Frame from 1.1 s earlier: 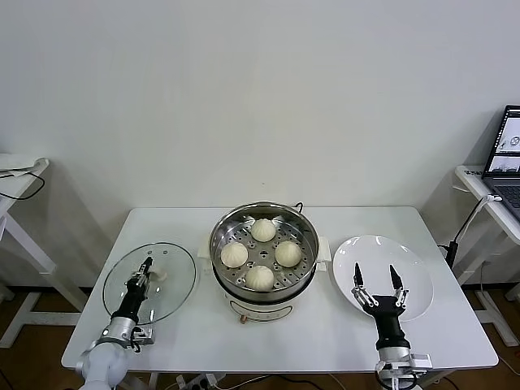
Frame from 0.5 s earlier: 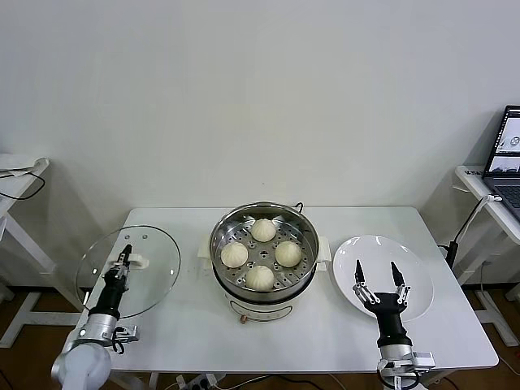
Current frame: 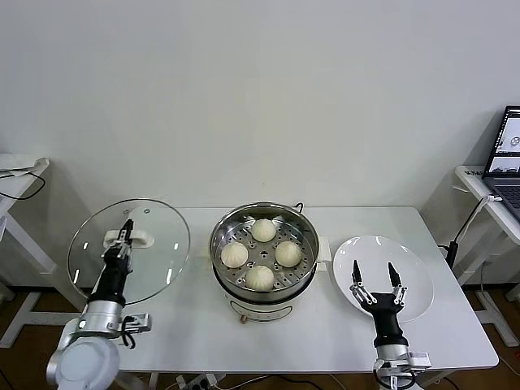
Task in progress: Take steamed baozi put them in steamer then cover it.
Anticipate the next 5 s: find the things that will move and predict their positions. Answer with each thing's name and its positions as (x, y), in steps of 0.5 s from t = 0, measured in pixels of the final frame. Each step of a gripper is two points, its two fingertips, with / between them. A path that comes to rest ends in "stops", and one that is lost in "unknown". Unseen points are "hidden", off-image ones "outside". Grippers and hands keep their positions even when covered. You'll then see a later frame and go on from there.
glass lid with white handle: (129, 251) (176, 245) (223, 238) (247, 237) (259, 238) (262, 240) (265, 243) stops
robot's left gripper: (128, 218)/(129, 221) (172, 204)/(173, 208) (223, 202)/(224, 205) (248, 199)/(249, 203) (264, 203)/(264, 206) (269, 207)/(269, 210) (269, 209)/(269, 212) (268, 210)/(269, 214) (267, 212)/(267, 215) (263, 210)/(263, 218) (256, 210)/(259, 232)
robot's right gripper: (391, 262)/(357, 260) (398, 268)/(364, 264) (407, 271)/(373, 266) (409, 274)/(375, 269) (408, 275)/(374, 270) (408, 275)/(375, 270) (406, 274)/(373, 269) (406, 274)/(372, 269) stops

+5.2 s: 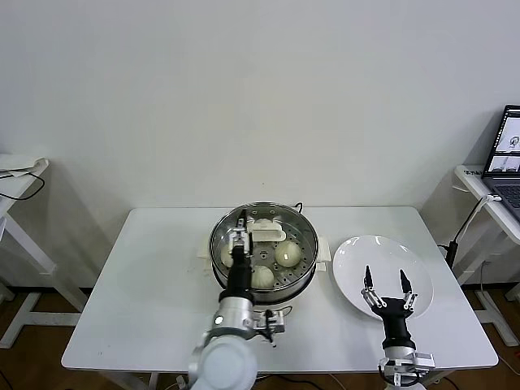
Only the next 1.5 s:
robot's left gripper: (246, 209)/(253, 232) (183, 215)/(212, 235) (145, 237)/(183, 250) (136, 244)/(175, 254)
robot's right gripper: (403, 270)/(369, 266) (405, 266)/(372, 262) (404, 256)/(369, 254) (402, 254)/(367, 252)

